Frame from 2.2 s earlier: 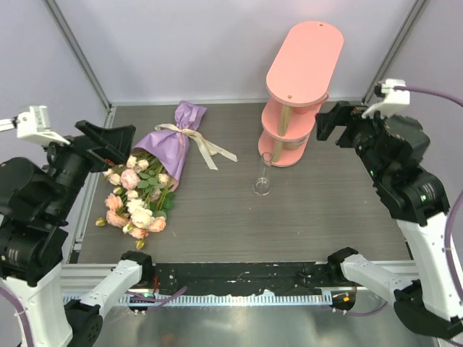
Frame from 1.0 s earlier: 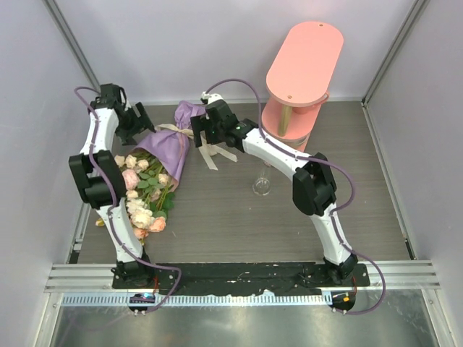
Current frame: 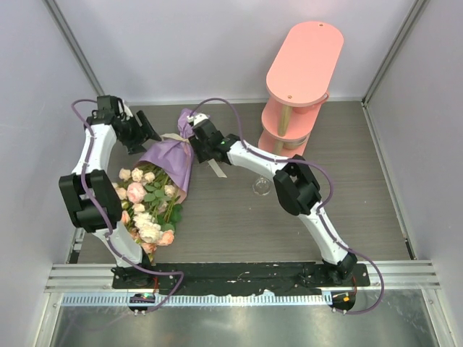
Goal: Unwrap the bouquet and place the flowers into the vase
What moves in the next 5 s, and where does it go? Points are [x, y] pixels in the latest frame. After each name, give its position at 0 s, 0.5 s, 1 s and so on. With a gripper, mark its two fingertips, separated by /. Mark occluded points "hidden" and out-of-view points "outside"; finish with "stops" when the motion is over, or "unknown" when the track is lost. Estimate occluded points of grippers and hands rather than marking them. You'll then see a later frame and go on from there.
cream ribbon: [195, 147] [197, 147] [198, 148] [197, 146] [193, 141] [190, 136] [195, 131] [193, 127] [194, 133] [197, 142] [200, 148]
robot's left gripper: [147, 150]/[161, 139] [167, 158]/[181, 150] [166, 163]/[181, 155] [167, 164]/[181, 157] [167, 167]/[181, 160] [165, 168]/[178, 161] [166, 169]/[178, 161] [167, 169]/[179, 160] [167, 153]/[179, 144] [175, 131]/[184, 126] [180, 129]/[185, 126]
robot's right gripper: [200, 156]/[210, 151] [203, 158]/[211, 154] [204, 155]/[213, 151] [202, 158]/[211, 154] [201, 149]/[201, 149] [194, 95]/[194, 95] [201, 54]/[201, 54] [193, 38]/[193, 38] [180, 83]/[180, 83] [180, 112]/[180, 112] [179, 117]/[179, 117]

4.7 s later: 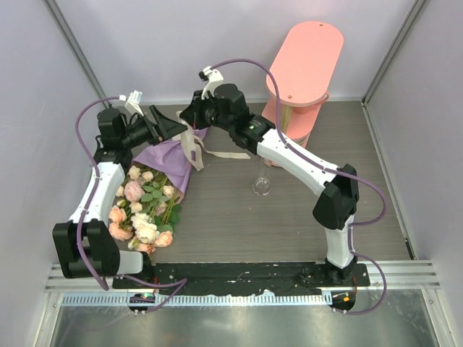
cream ribbon: [198, 146] [201, 150] [204, 153] [205, 154] [204, 154] [202, 153] [198, 150] [204, 153] [208, 158] [214, 160] [217, 160]
robot's left gripper: [176, 131]/[186, 126] [180, 130]/[180, 130] [158, 158]/[158, 158] [169, 169]/[169, 168] [169, 169]/[170, 168] [169, 169]/[169, 168] [169, 169]/[169, 169] [169, 169]/[171, 167] [174, 153]/[175, 151] [182, 158]/[183, 156] [180, 159]/[183, 155]
robot's right gripper: [181, 116]/[181, 116] [175, 118]/[185, 115] [200, 126]/[219, 121] [199, 143]/[211, 137] [191, 142]/[200, 138] [189, 139]/[189, 139] [172, 108]/[172, 108] [187, 83]/[187, 83] [205, 103]/[206, 103] [208, 118]/[223, 113] [187, 135]/[195, 128]

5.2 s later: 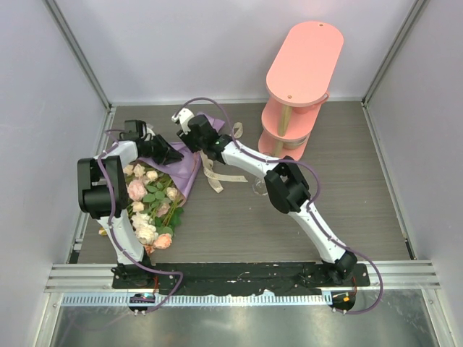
cream ribbon: [218, 160] [218, 160] [221, 158] [221, 157] [221, 155] [215, 128] [209, 98] [203, 69] [260, 53] [320, 124] [321, 177]
robot's right gripper: [189, 143]/[196, 136] [190, 142]/[193, 137] [190, 144]/[192, 140] [191, 140]/[191, 140] [192, 132]/[192, 132] [187, 118]/[187, 118] [179, 67]/[179, 67] outside outside [369, 15]/[369, 15] [354, 98]/[354, 98]

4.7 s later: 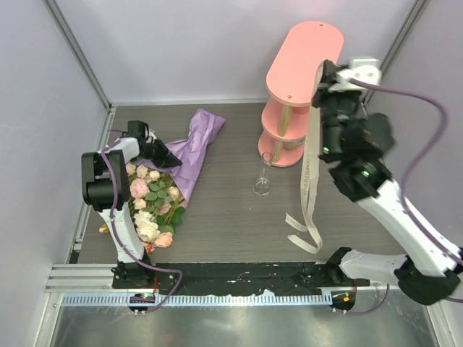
cream ribbon: [310, 170] [332, 185] [346, 194] stops
purple and pink wrapping paper: [185, 152] [187, 152] [188, 151] [189, 149] [188, 147] [188, 148] [189, 148] [184, 142] [178, 137] [183, 137] [185, 139]
robot's left gripper: [179, 164]/[180, 162] [179, 163]/[181, 161] [166, 145]/[175, 137] [161, 145]/[171, 137] [148, 142]/[160, 135] [124, 137]/[137, 128] [140, 148]/[147, 139] [140, 147]/[147, 137] [152, 159]/[157, 150] [154, 160]/[158, 152] [151, 163]/[159, 149]
robot's right gripper: [329, 61]/[329, 61] [416, 125]/[416, 125] [327, 154]/[351, 167] [248, 232]/[272, 226] [187, 182]/[198, 179] [155, 151]/[175, 142] [165, 173]/[182, 157] [161, 171]/[178, 155] [170, 166]/[187, 151] [186, 160]/[203, 147] [202, 153]/[222, 144]

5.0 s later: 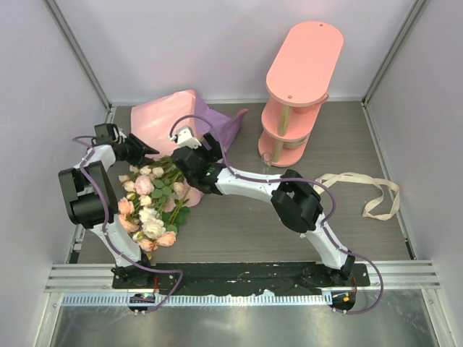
purple and pink wrapping paper: [185, 139] [188, 140] [190, 142] [193, 143] [197, 144] [201, 144] [204, 142] stops
robot's left gripper: [153, 160]/[157, 152] [139, 161]/[150, 143] [138, 158]/[148, 141] [153, 154]/[163, 139] [154, 154]/[164, 138] [156, 154]/[166, 139] [158, 155]/[167, 139] [158, 155]/[168, 139] [159, 153]/[169, 137] [175, 146]/[185, 144] [191, 168]/[196, 169]
robot's right gripper: [199, 153]/[219, 143] [200, 151]/[223, 142] [188, 158]/[212, 146] [202, 136]/[219, 131] [219, 145]/[224, 143] [221, 115]/[226, 113] [233, 99]/[239, 98] [205, 112]/[214, 108] [189, 125]/[202, 115] [200, 101]/[221, 92] [261, 78]/[286, 76]

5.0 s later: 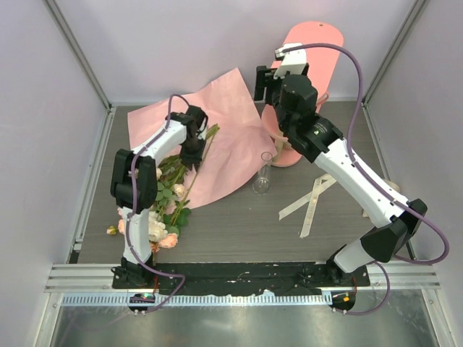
long-stemmed peach rose spray: [179, 205] [179, 205] [179, 205] [179, 205] [180, 204] [181, 193] [180, 184] [181, 187] [183, 190] stops
robot's left gripper: [192, 169]/[197, 170] [187, 186]/[196, 188] [189, 187]/[194, 189] [188, 189]/[192, 190] [190, 188]/[191, 189] [192, 174]/[192, 175] [184, 157]/[184, 157] [186, 162]/[187, 162] [192, 166]/[192, 166] [194, 170]/[194, 170] [189, 166]/[197, 166]
robot's right gripper: [260, 79]/[285, 76] [254, 82]/[279, 78] [252, 83]/[277, 79] [252, 85]/[276, 81] [252, 87]/[276, 81] [258, 92]/[283, 86] [228, 145]/[245, 121] [205, 192]/[193, 176] [196, 190]/[182, 185] [191, 185]/[185, 183] [186, 181]/[184, 180]

